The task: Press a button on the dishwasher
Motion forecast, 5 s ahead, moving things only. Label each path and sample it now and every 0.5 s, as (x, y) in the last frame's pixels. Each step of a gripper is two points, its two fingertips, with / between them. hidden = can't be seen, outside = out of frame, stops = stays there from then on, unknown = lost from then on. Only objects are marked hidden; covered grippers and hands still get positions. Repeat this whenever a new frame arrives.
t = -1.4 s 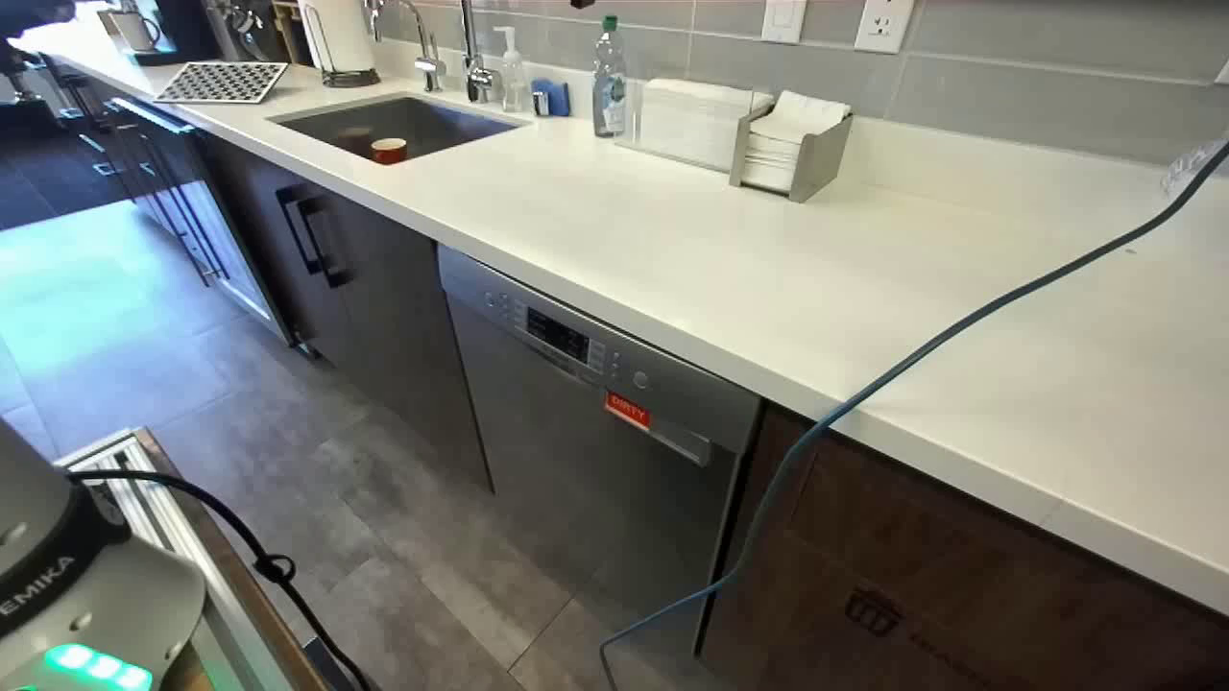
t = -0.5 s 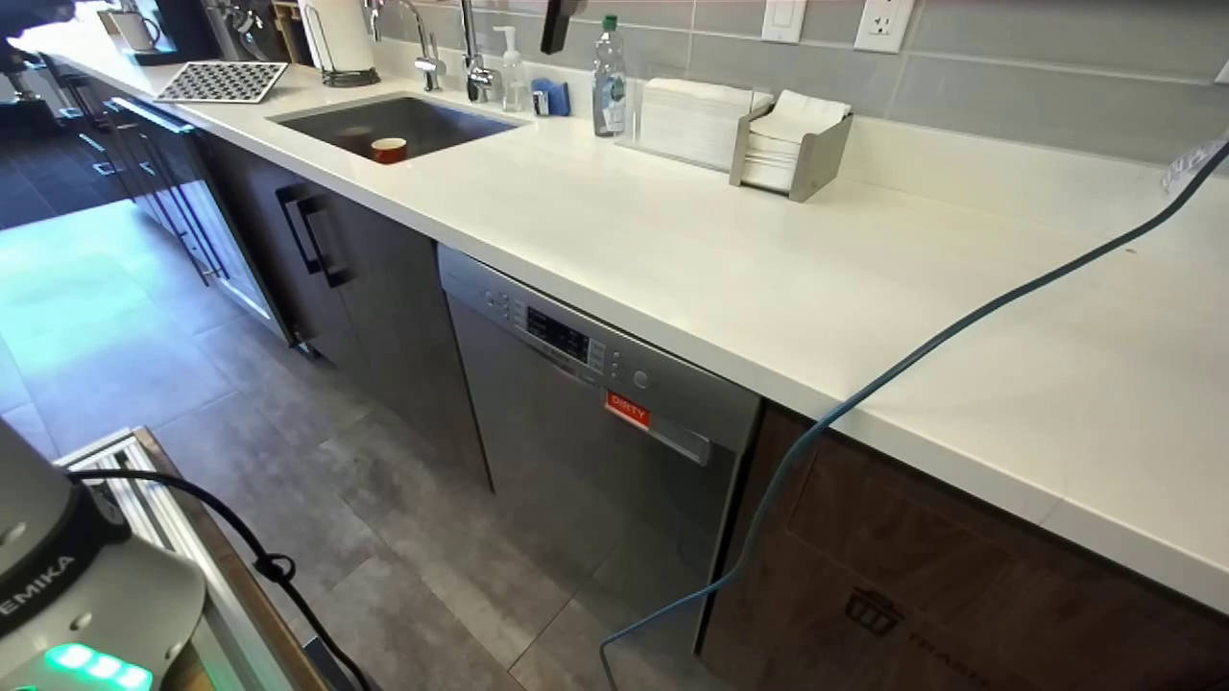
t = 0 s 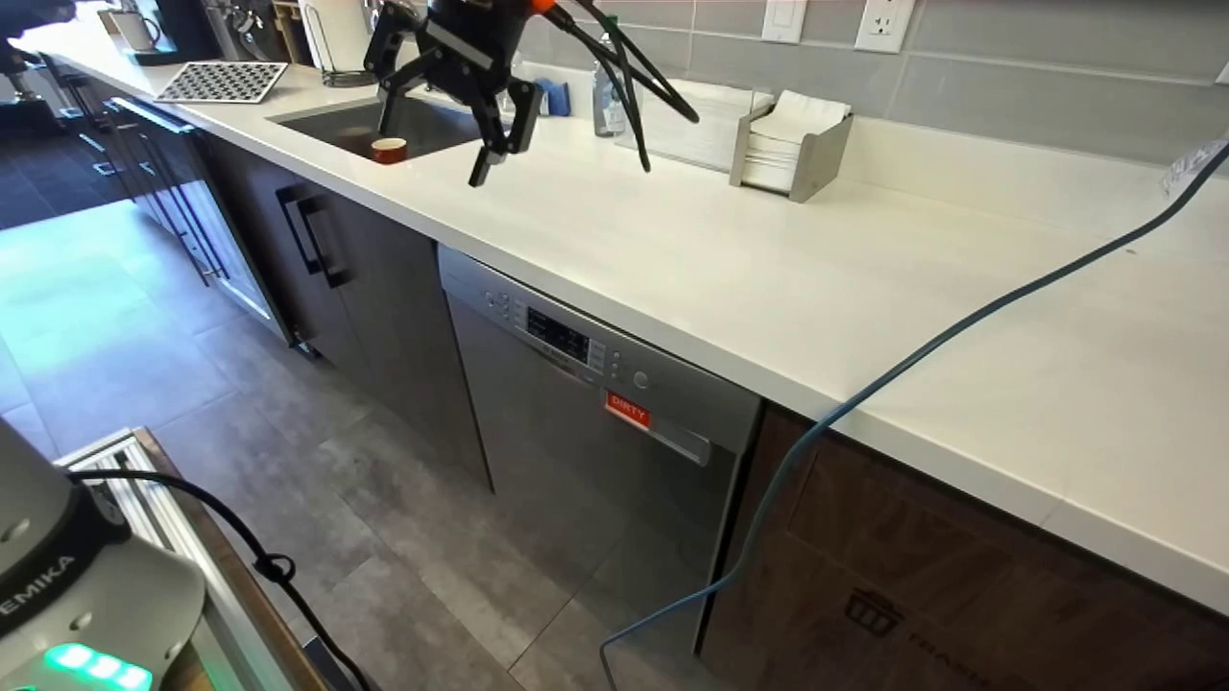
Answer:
gripper: (476, 184)/(395, 139) (463, 188)/(385, 142) (412, 261)/(344, 220) (435, 309)/(371, 280) (458, 315)/(399, 288) (469, 320)/(413, 291) (484, 323)/(432, 292) (489, 331)/(440, 299) (492, 336)/(450, 310) (485, 323)/(470, 313) (481, 314)/(480, 313)

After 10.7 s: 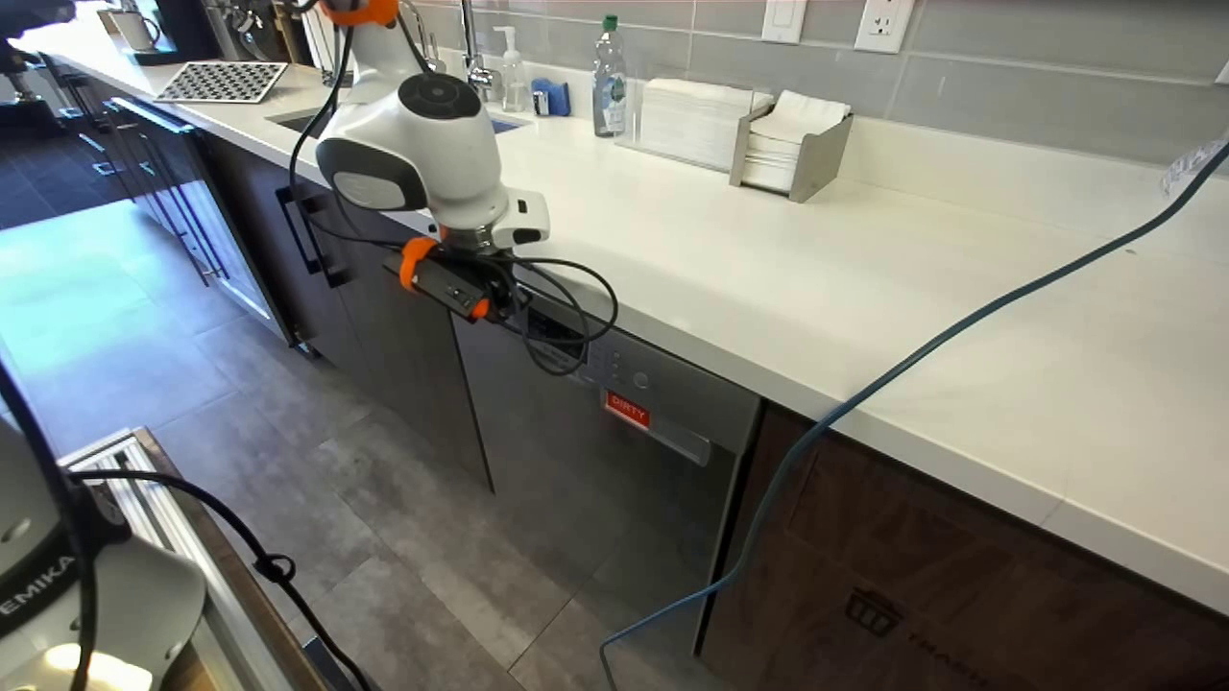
gripper: (502, 318)/(501, 318) (503, 316)/(502, 315) (503, 315)/(502, 315) (501, 314)/(501, 314) (501, 314)/(501, 314) (501, 312)/(501, 312) (501, 312)/(501, 311) (504, 322)/(503, 322) (499, 342)/(483, 334) (491, 323)/(447, 305) (485, 290)/(432, 272)

